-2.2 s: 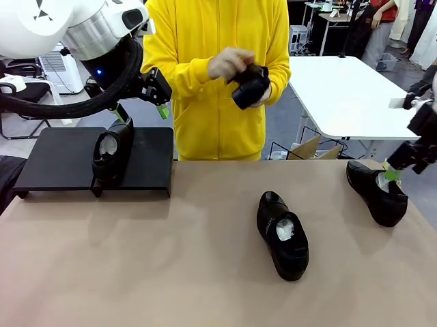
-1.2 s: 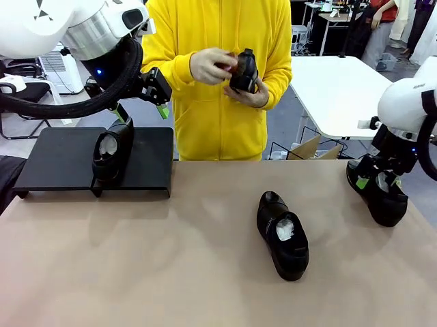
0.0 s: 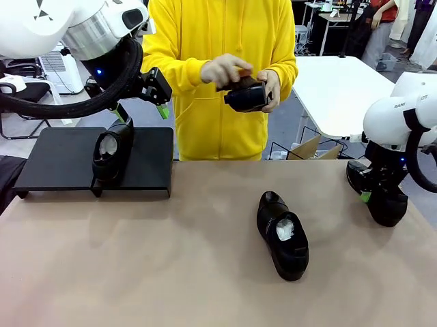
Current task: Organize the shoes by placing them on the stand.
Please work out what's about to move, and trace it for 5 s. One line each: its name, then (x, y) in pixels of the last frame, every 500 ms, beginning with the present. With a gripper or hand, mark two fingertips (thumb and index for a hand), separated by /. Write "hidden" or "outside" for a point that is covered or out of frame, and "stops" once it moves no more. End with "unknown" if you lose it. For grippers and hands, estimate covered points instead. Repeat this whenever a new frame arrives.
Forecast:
black leather shoe: (377, 193) (379, 193) (384, 179) (370, 176) (341, 175) (309, 180) (220, 211) (199, 226) (197, 236) (196, 245) (196, 245)
black leather shoe: (247, 96) (251, 97) (260, 88) (255, 99) (255, 96) (254, 92) (245, 87) (253, 81) (266, 75) (277, 74) (278, 89)
brown wooden shoe brush: (235, 80) (240, 81) (240, 76) (236, 82) (238, 81) (240, 79) (236, 70) (239, 68) (244, 67) (248, 69) (248, 79)
hand on the left: (240, 64)/(251, 67) (247, 68)/(259, 70) (247, 60)/(257, 61) (242, 67)/(252, 69) (245, 67)/(256, 68) (247, 65)/(258, 66) (244, 56)/(255, 58) (248, 53)/(253, 60) (253, 53)/(252, 65) (258, 55)/(251, 70) (264, 65)/(255, 76)
hand on the right: (260, 74)/(264, 97) (258, 75)/(264, 111) (260, 70)/(255, 109) (253, 78)/(255, 116) (256, 75)/(259, 112) (258, 72)/(260, 109) outside outside outside (261, 80)/(248, 87) outside
robot's left gripper: (165, 115)/(128, 117) (165, 115)/(128, 117) (165, 115)/(128, 117) (165, 115)/(128, 117) (165, 115)/(128, 117) (163, 114)/(126, 117) (116, 96)/(76, 104) (123, 101)/(83, 109) stops
robot's right gripper: (379, 197)/(364, 199) (375, 199)/(373, 199) (380, 187)/(378, 187) (367, 187)/(365, 188) (378, 186)/(376, 187) (321, 187)/(319, 187) (202, 228)/(200, 229) (199, 239)/(198, 239) (196, 249)/(189, 250) (199, 239)/(174, 240) (207, 240)/(173, 241)

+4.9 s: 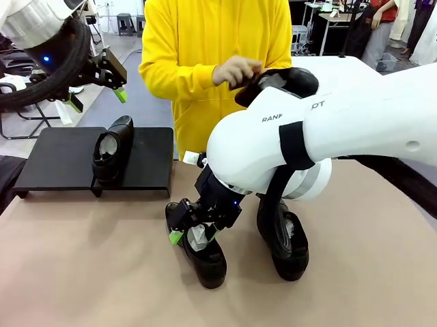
black leather shoe: (277, 88) (279, 93) (278, 92) (279, 92) (292, 91) (296, 73) (291, 73) (290, 86) (286, 97) (283, 103) (287, 103)
brown wooden shoe brush: (246, 78) (256, 81) (255, 83) (254, 83) (259, 78) (260, 77) (264, 73) (251, 80) (256, 84) (268, 82) (260, 87)
hand on the left: (261, 64)/(252, 75) (275, 68)/(266, 79) (270, 69)/(264, 80) (265, 70)/(262, 81) (262, 71)/(259, 87) (264, 66)/(268, 74) (266, 60)/(274, 69) (266, 65)/(259, 79) (275, 70)/(266, 82) (290, 69)/(280, 80) (276, 74)/(267, 87)
hand on the right: outside outside outside outside (278, 92)/(259, 106) (281, 83)/(259, 107) (277, 84)/(251, 106) (279, 81)/(259, 97) (274, 78)/(266, 117) (285, 82)/(269, 120) (278, 83)/(266, 117)
robot's left gripper: (123, 99)/(83, 107) (123, 99)/(83, 107) (123, 99)/(83, 107) (123, 99)/(83, 107) (123, 99)/(84, 107) (124, 100)/(85, 108) (164, 177)/(125, 198) (172, 205)/(133, 225) (176, 218)/(137, 239) (197, 247)/(159, 268) (197, 245)/(161, 264)
robot's right gripper: (207, 239)/(172, 240) (206, 240)/(172, 241) (206, 239)/(171, 240) (259, 221)/(218, 230) (375, 211)/(329, 219) (395, 209)/(347, 218) outside/(413, 205) outside/(399, 211) stops

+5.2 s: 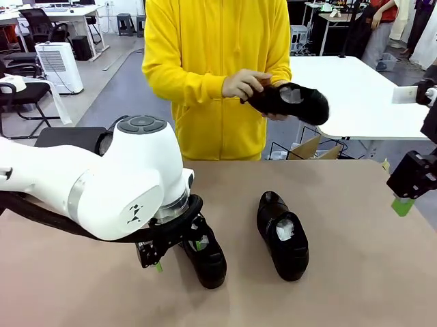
black leather shoe: (196, 245) (196, 245) (194, 245) (177, 217) (159, 188) (152, 179) (140, 161) (138, 149) (143, 148) (146, 148) (148, 149)
black leather shoe: (289, 103) (290, 83) (287, 73) (285, 81) (282, 89) (282, 103) (283, 107) (274, 104) (280, 128) (300, 170) (321, 212)
brown wooden shoe brush: (256, 89) (262, 80) (259, 76) (264, 75) (269, 74) (267, 88) (238, 95) (215, 99) (212, 103) (214, 105) (215, 107)
hand on the left: (270, 76)/(262, 91) (270, 72)/(264, 87) (269, 64)/(264, 80) (274, 66)/(268, 82) (278, 67)/(272, 83) (281, 78)/(272, 91) (246, 84)/(244, 95) (217, 89)/(222, 101) (215, 94)/(218, 106) (217, 96)/(217, 109) (219, 98)/(215, 112)
hand on the right: (275, 83)/(264, 115) (276, 84)/(259, 99) (273, 82)/(258, 95) (271, 83)/(257, 98) (268, 85)/(255, 100) (276, 88)/(262, 113) (277, 87)/(263, 117) (264, 82)/(255, 111) (268, 105)/(270, 131) (287, 146)/(302, 167) (306, 187)/(334, 203)
robot's left gripper: (197, 247)/(162, 265) (195, 257)/(170, 271) (192, 259)/(184, 263) (186, 258)/(185, 258) (152, 206)/(151, 206) (137, 180)/(135, 180) (118, 168)/(116, 168) (129, 152)/(128, 152) (131, 153)/(130, 152) (136, 155)/(135, 155) (140, 153)/(131, 153)

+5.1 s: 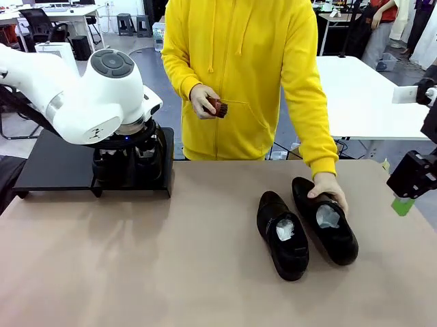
black leather shoe: (325, 221) (327, 227) (329, 232) (331, 237) stops
brown wooden shoe brush: (215, 108) (214, 109) (213, 111) (210, 112) (208, 110) (204, 115) (215, 120) (225, 124) (212, 126) (203, 126) (202, 126)
hand on the left: (219, 98)/(215, 112) (217, 100)/(215, 114) (216, 101)/(215, 116) (211, 103)/(213, 117) (209, 102)/(213, 115) (205, 106)/(206, 123) (213, 110)/(212, 128) (222, 114)/(217, 133) (207, 118)/(200, 138) (197, 121)/(194, 139) (195, 122)/(194, 139)
hand on the right: (309, 196)/(341, 211) (295, 179)/(317, 190) (281, 162)/(293, 170) (257, 157)/(265, 159) (249, 148)/(251, 153) (255, 148)/(259, 155) (245, 134)/(249, 147) (234, 119)/(238, 139) (237, 121)/(237, 143) (259, 147)/(263, 158) (268, 158)/(274, 165)
robot's left gripper: (141, 152)/(128, 152) (144, 145)/(116, 142) (148, 141)/(115, 138) (147, 143)/(114, 140) (152, 142)/(118, 139) (162, 137)/(122, 139) (146, 133)/(105, 139) (154, 136)/(113, 141) stops
robot's right gripper: outside/(400, 210) outside/(400, 210) outside/(400, 210) outside/(400, 210) outside/(400, 210) outside/(400, 210) (423, 197)/(377, 213) (353, 207)/(317, 225) (341, 223)/(305, 231) (340, 221)/(307, 221) (332, 232)/(300, 231)

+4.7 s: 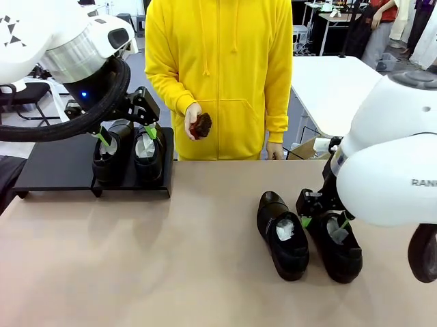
black leather shoe: (283, 236) (283, 236) (283, 236) (283, 236) (283, 236) (283, 236) (280, 232) (270, 219) (267, 223) (212, 241) (195, 246)
robot's right gripper: (339, 225)/(306, 222) (328, 229)/(296, 229) (321, 231)/(290, 232) (313, 232)/(282, 233) (312, 238)/(284, 239) (303, 242)/(294, 242) (302, 242)/(301, 242) (285, 224)/(284, 224) (289, 228)/(288, 228) (231, 246)/(229, 246) (197, 254)/(195, 254)

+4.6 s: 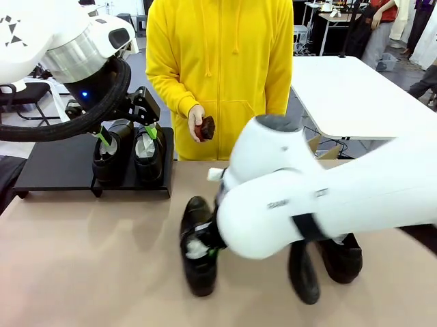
black leather shoe: (199, 246) (194, 246) (190, 246) (186, 247) stops
robot's left gripper: (153, 135)/(112, 140) (153, 135)/(112, 140) (153, 135)/(112, 140) (153, 135)/(112, 140) (153, 135)/(112, 140) (153, 135)/(112, 140) (152, 135)/(112, 140) (154, 136)/(113, 141) (196, 193)/(152, 205) (198, 195)/(154, 207) (229, 232)/(188, 239)
robot's right gripper: (215, 253)/(213, 253) (197, 254)/(194, 254) (205, 260)/(183, 258) (218, 262)/(178, 259) (217, 263)/(178, 260) (217, 263)/(178, 260) (247, 227)/(203, 225) (334, 201)/(282, 189) (418, 212)/(364, 175) (413, 209)/(358, 175) (413, 209)/(357, 175)

